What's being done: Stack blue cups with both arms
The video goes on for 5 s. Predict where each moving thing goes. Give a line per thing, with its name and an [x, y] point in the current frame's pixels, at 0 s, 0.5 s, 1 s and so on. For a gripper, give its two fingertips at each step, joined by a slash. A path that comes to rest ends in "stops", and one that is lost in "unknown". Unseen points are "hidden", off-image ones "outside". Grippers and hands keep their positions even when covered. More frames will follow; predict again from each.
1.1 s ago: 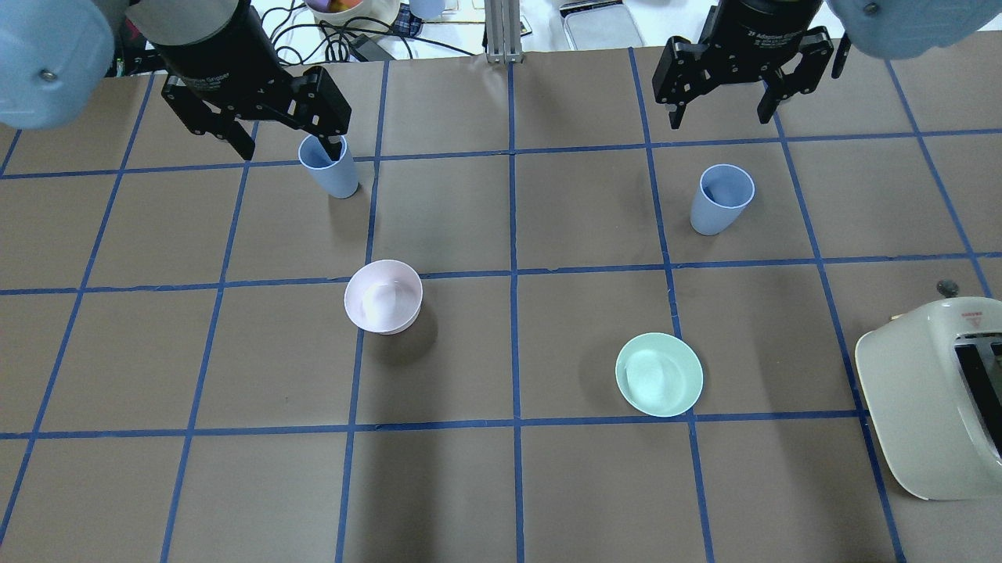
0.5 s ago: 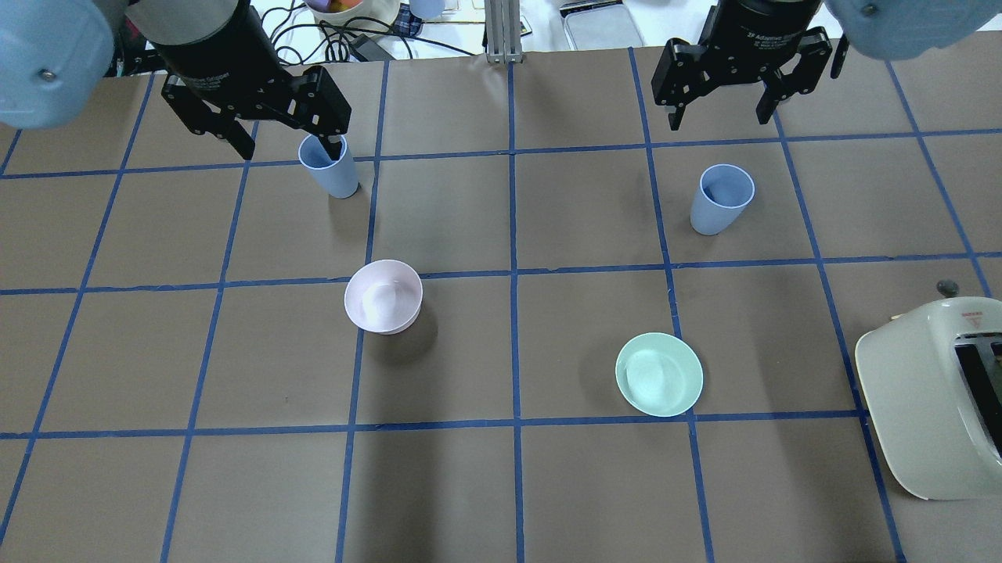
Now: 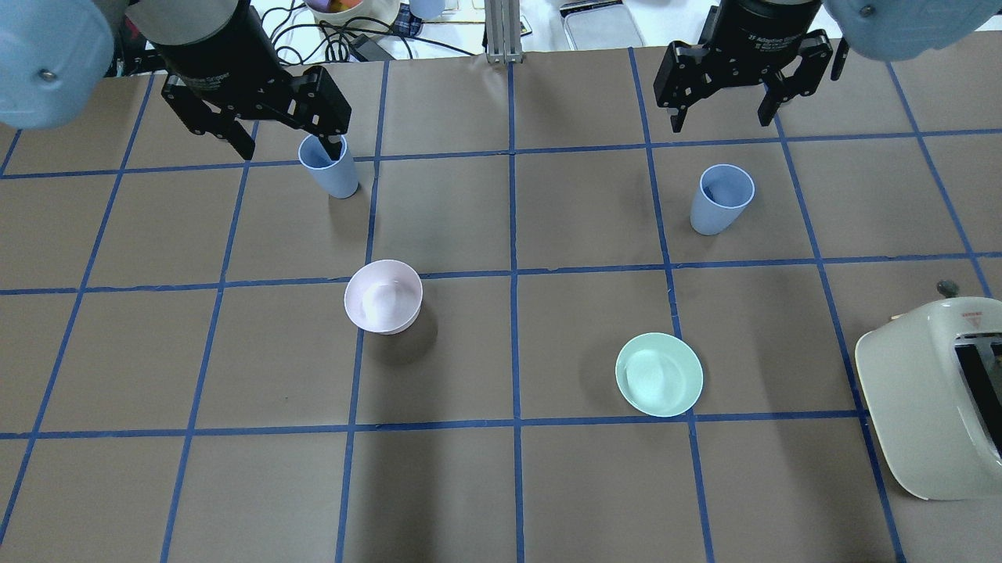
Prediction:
blue cup: [330, 164] [330, 164] [330, 164] [330, 164] [330, 164] [347, 166] [426, 171] [500, 216] [507, 221] stops
blue cup: [720, 199] [720, 199] [720, 199] [720, 199] [720, 199] [713, 187] [717, 166] [717, 155] [717, 151] [673, 150] [563, 164]
robot's left gripper: [255, 154]/[335, 153] [256, 153]/[335, 153] [292, 145]/[359, 143] [317, 143]/[372, 143] [326, 156]/[371, 157] [358, 153]/[361, 153] [453, 162]/[455, 162] [520, 206]/[523, 206] [509, 208]/[533, 207] [412, 167]/[479, 164] [346, 200]/[423, 197]
robot's right gripper: [677, 126]/[757, 121] [700, 128]/[773, 125] [723, 165]/[785, 164] [716, 190]/[771, 191] [723, 200]/[745, 200] [733, 190]/[736, 190] [738, 167]/[740, 167] [740, 157]/[743, 157] [740, 154]/[743, 155] [702, 150]/[705, 150] [589, 169]/[592, 169]

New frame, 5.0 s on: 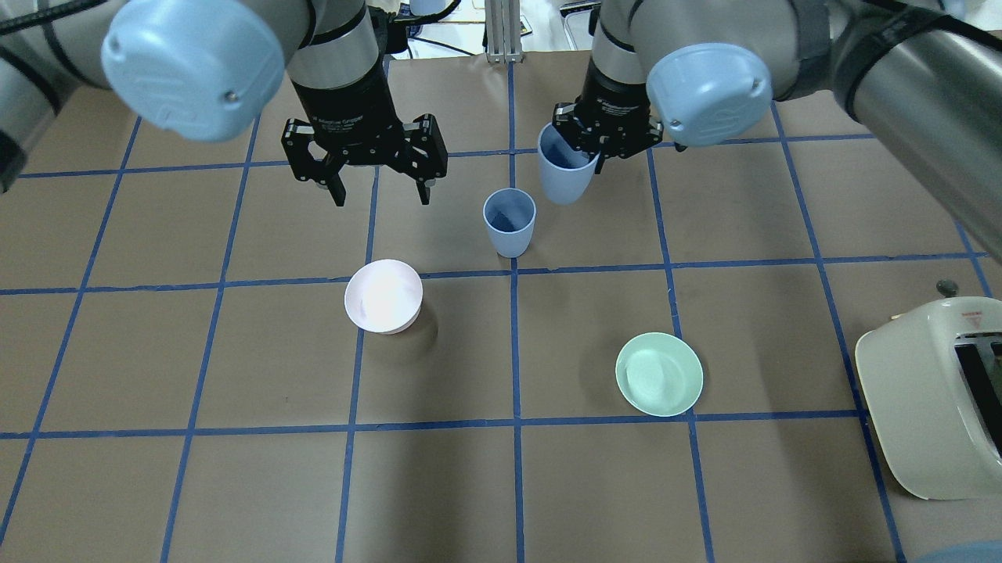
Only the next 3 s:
blue cup: [567, 163] [513, 185] [506, 196] [506, 203] stops
robot's left gripper: [347, 198]/[424, 196] [312, 170]/[391, 165] [293, 170]/[374, 163] [280, 174]/[360, 168] [262, 179]/[344, 175] stops
robot's right gripper: [595, 167]/[598, 168] [536, 189]/[539, 190] [530, 198]/[533, 198] [526, 202]/[536, 204] [535, 134]/[596, 140] [666, 102]/[741, 91] [700, 122]/[782, 112]

